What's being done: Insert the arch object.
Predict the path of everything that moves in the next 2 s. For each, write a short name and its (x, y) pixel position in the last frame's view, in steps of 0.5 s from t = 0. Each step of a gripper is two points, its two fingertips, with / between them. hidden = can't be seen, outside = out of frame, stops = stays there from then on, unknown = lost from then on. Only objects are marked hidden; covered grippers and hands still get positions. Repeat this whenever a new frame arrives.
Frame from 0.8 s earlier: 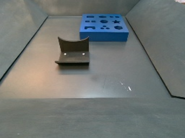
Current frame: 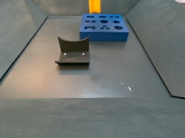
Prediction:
orange arch peg: (95, 2) (92, 11) (90, 18) (89, 24) (90, 27)
robot gripper: outside (85, 9)/(98, 8) (84, 17)/(96, 16) (83, 23)/(95, 22) (84, 26)/(96, 26)

